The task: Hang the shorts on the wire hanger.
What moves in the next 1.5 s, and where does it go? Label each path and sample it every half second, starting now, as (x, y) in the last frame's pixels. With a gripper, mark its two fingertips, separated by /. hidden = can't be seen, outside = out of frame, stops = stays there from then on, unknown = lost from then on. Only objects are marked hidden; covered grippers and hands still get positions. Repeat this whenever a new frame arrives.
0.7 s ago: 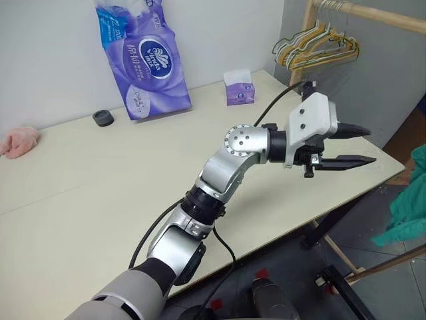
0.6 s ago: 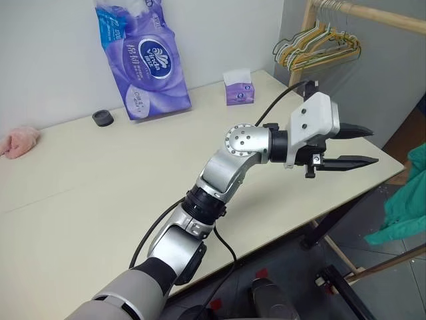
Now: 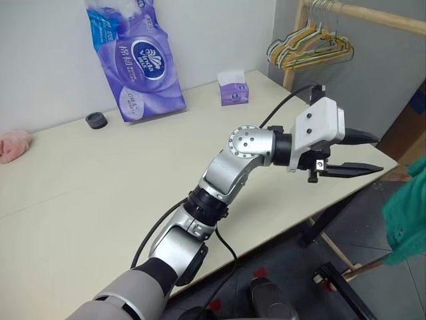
green shorts: (411, 212) (413, 218) (414, 234) (418, 257)
left gripper: (380, 140)/(383, 169) (382, 141)/(385, 171) (275, 139)/(289, 156) (170, 138)/(195, 141)

